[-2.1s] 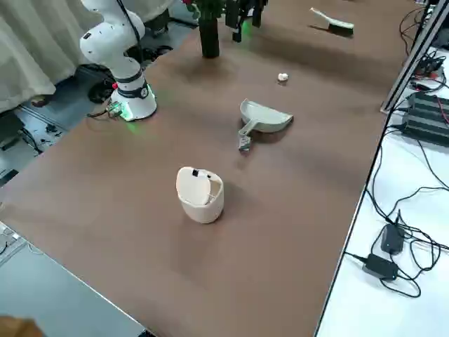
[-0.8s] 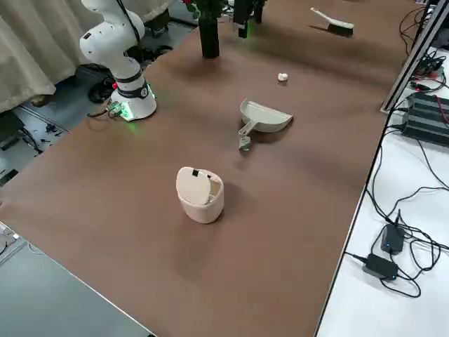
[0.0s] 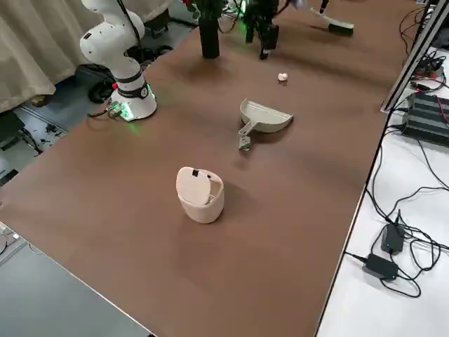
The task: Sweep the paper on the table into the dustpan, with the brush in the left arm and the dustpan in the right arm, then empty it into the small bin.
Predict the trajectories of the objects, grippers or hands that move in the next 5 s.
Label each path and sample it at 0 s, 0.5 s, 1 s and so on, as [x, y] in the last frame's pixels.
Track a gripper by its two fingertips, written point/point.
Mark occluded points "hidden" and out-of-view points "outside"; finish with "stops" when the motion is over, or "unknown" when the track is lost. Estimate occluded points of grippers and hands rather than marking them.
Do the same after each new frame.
pale green dustpan: [265, 118] [265, 118] [265, 118] [265, 118] [265, 118] [265, 118] [266, 119] [268, 116] [272, 109] [275, 102] [278, 97]
white brush with black bristles: [336, 25] [337, 24] [338, 24] [339, 23] [339, 22] [324, 31] [310, 41] [299, 49] [293, 55] [287, 60] [284, 64]
robot's left gripper: [321, 12]/[324, 5] [318, 15]/[321, 9] [318, 16]/[320, 12] [319, 15]/[320, 13] [320, 11]/[321, 9] [311, 13]/[313, 10] [290, 25]/[293, 22] [277, 39]/[279, 36] [269, 45]/[272, 42] [264, 45]/[266, 42] [259, 48]/[262, 45]
robot's right gripper: [262, 59]/[249, 43] [265, 91]/[244, 81] [259, 108]/[238, 99] [259, 123]/[240, 114] [260, 130]/[240, 122] [260, 134]/[241, 126] [254, 134]/[246, 131] [254, 131]/[247, 128] [266, 111]/[259, 108] [264, 103]/[258, 101] [269, 103]/[262, 101]

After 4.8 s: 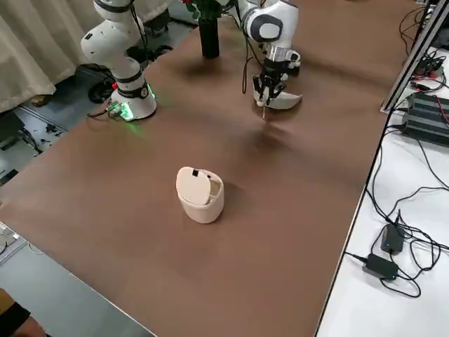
pale green dustpan: [277, 98] [278, 96] [279, 95] [280, 93] [281, 92] [282, 92] [282, 92] [283, 93] [287, 90] [293, 85] [300, 82]
white brush with black bristles: [284, 64] [283, 64] [281, 65] [281, 69] [280, 73] [290, 67] [306, 53] [322, 39] [328, 31] [329, 27] [329, 25]
crumpled white paper: [283, 77] hidden hidden hidden hidden hidden hidden hidden hidden hidden [300, 85]
robot's left gripper: [261, 46]/[264, 43] [255, 50]/[257, 47] [250, 55]/[253, 52] [250, 61]/[252, 58] [250, 64]/[252, 61] [255, 61]/[257, 59] [265, 50]/[267, 46] [297, 31]/[298, 28] [312, 13]/[313, 10] [312, 12]/[314, 9] [309, 15]/[310, 13]
robot's right gripper: [267, 104]/[261, 102] [269, 104]/[262, 101] [269, 103]/[263, 101] [270, 102]/[264, 100] [271, 101]/[264, 99] [271, 101]/[265, 99] [272, 101]/[266, 98] [276, 103]/[269, 101] [276, 105]/[269, 103] [278, 105]/[271, 102] [278, 99]/[271, 96]

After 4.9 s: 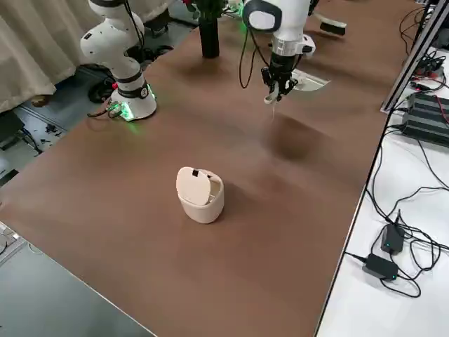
pale green dustpan: [298, 81] [307, 88] [316, 95] [319, 107] [311, 116] [298, 120] [285, 124] [264, 129] [251, 134] [240, 139] [229, 145]
crumpled white paper: [297, 84] [308, 89] [318, 95] [320, 106] [311, 115] [298, 120] [284, 125] [251, 138] [233, 146] [217, 153] [202, 159]
robot's left gripper: [309, 14]/[311, 11] [307, 18]/[309, 15] [308, 18]/[311, 14] [321, 9]/[326, 1] outside outside outside outside outside outside outside
robot's right gripper: [278, 99]/[272, 96] [273, 99]/[268, 94] [270, 93]/[268, 87] [267, 94]/[271, 88] [263, 96]/[271, 90] [263, 94]/[273, 91] [266, 87]/[276, 85] [257, 85]/[266, 84] [243, 87]/[253, 85] [235, 91]/[244, 89] [228, 96]/[237, 96]

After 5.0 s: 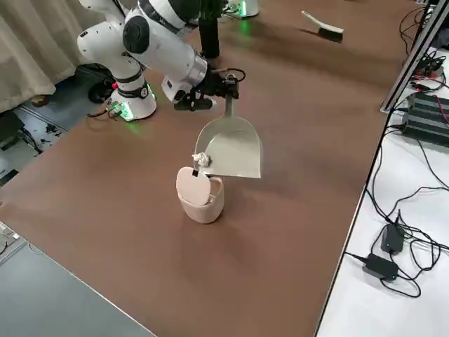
pale green dustpan: [229, 145] [230, 143] [227, 143] [225, 143] [223, 143] [222, 144] [257, 120] [291, 97] [299, 83] [295, 78] [282, 81]
robot's right gripper: [228, 96]/[237, 96] [228, 93]/[237, 93] [225, 93]/[234, 93] [222, 90]/[231, 91] [223, 88]/[233, 89] [224, 90]/[234, 90] [242, 70]/[252, 66] [250, 67]/[256, 61] [255, 76]/[257, 69] [263, 83]/[259, 77] [261, 94]/[256, 91]

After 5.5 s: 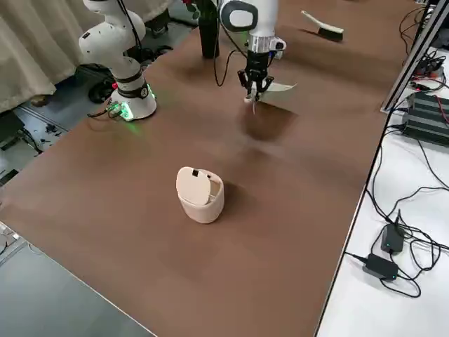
pale green dustpan: [268, 85] [267, 94] [265, 104] [264, 109] [263, 112] stops
robot's right gripper: [256, 100]/[249, 98] [252, 108]/[246, 106] [251, 114]/[244, 112] [251, 124]/[245, 121] [251, 125]/[244, 122] [260, 123]/[241, 116] [272, 103]/[251, 95] [269, 75]/[256, 62] [260, 43]/[258, 28] [250, 41]/[258, 24] [252, 48]/[266, 32]

